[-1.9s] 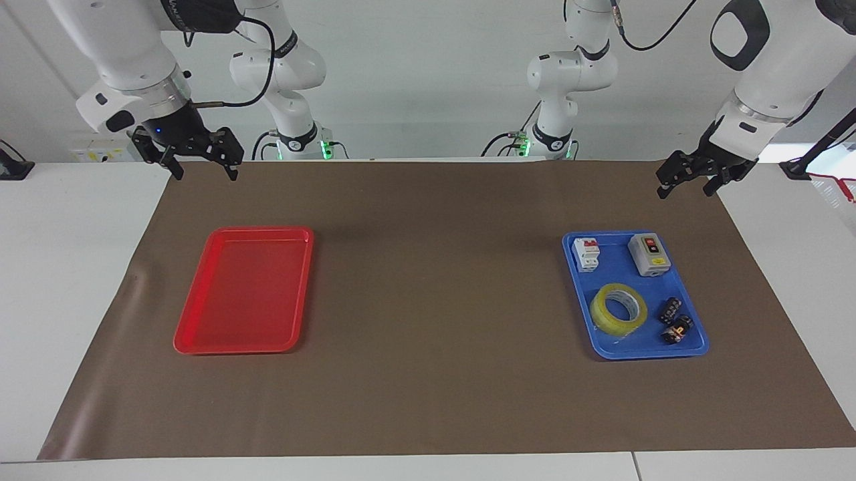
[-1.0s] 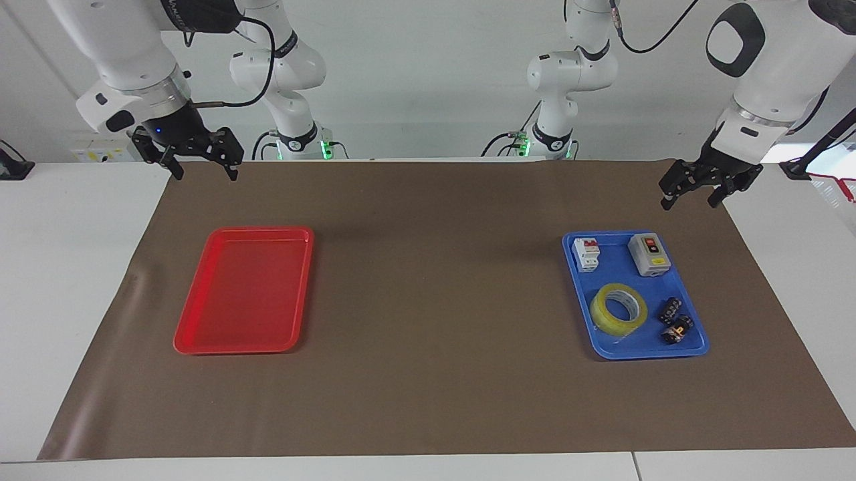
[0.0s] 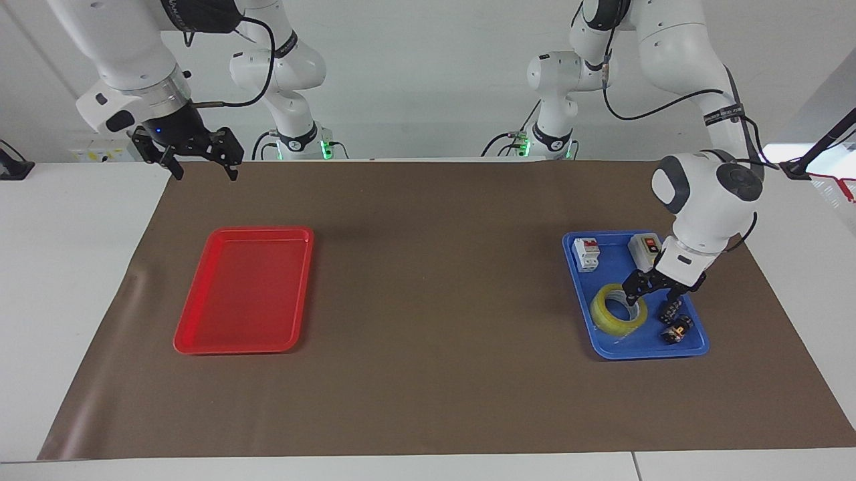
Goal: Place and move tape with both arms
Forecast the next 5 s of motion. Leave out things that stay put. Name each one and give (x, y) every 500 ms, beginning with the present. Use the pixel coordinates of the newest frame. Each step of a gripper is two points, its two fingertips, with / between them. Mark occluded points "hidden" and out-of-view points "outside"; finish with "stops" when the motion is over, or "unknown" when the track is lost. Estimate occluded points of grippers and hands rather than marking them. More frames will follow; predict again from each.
yellow tape roll: (618, 309) (618, 309) (619, 309) (621, 291) (537, 278) (473, 278) (435, 281) stops
robot's left gripper: (634, 302)/(672, 299) (624, 312)/(658, 308) (632, 312)/(643, 311) (640, 293)/(648, 292) (556, 281)/(564, 279) (474, 276)/(482, 273) (449, 280)/(456, 278) (446, 284)/(455, 281) (450, 291)/(483, 281) (512, 277)/(549, 266) (582, 251)/(621, 245)
robot's right gripper: (181, 175)/(232, 176) (181, 175)/(232, 176) (181, 175)/(232, 176) (181, 175)/(232, 176) (181, 175)/(232, 176) (181, 175)/(232, 176) (181, 175)/(232, 176) (181, 175)/(232, 176) (181, 175)/(232, 176) (206, 185)/(257, 183) (322, 227)/(367, 222)

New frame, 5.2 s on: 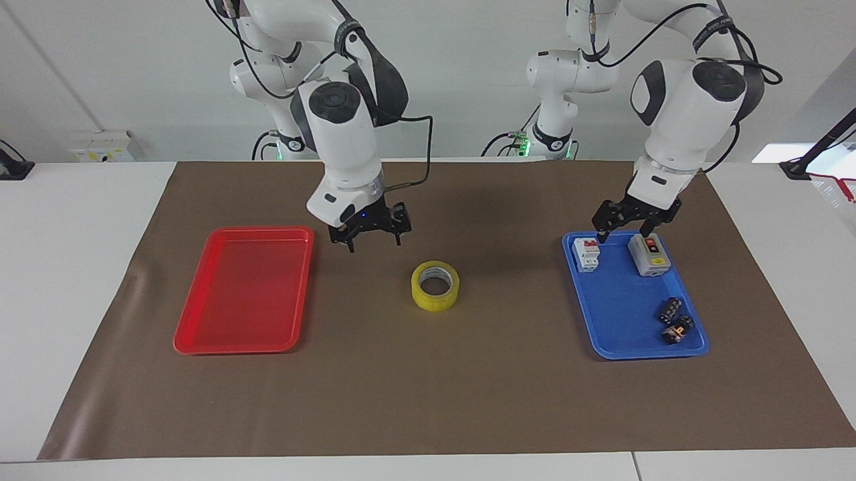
yellow tape roll: (435, 286) (435, 286) (435, 286) (435, 286) (435, 286) (435, 286) (432, 278) (386, 280) (283, 278) (248, 285) (250, 285)
robot's left gripper: (602, 241)/(641, 235) (649, 210)/(689, 205) (665, 200)/(704, 195) (661, 198)/(700, 194) (657, 195)/(696, 191) stops
robot's right gripper: (352, 247)/(395, 241) (393, 278)/(431, 270) (398, 290)/(434, 279) (406, 295)/(440, 283) (404, 298)/(437, 285) (408, 298)/(429, 290) (413, 291)/(421, 288) (361, 292)/(370, 289) (245, 290)/(255, 286) (226, 302)/(235, 299) (229, 299)/(238, 296)

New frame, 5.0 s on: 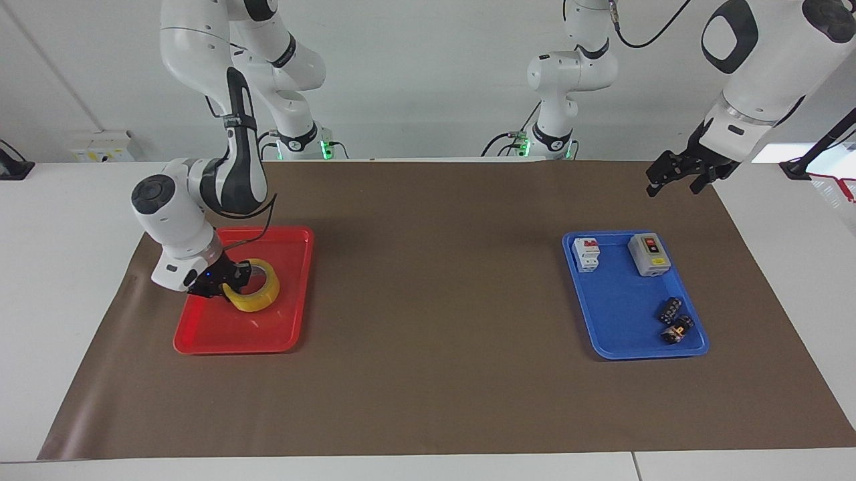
robot's right gripper: (229, 299)/(238, 296) (224, 300)/(244, 293) (194, 292)/(237, 283) (180, 241)/(229, 241) (177, 188)/(227, 192) (188, 179)/(237, 184) (199, 168)/(248, 174) (198, 168)/(247, 174) (197, 168)/(246, 174) (186, 170)/(235, 176) (183, 171)/(233, 174)

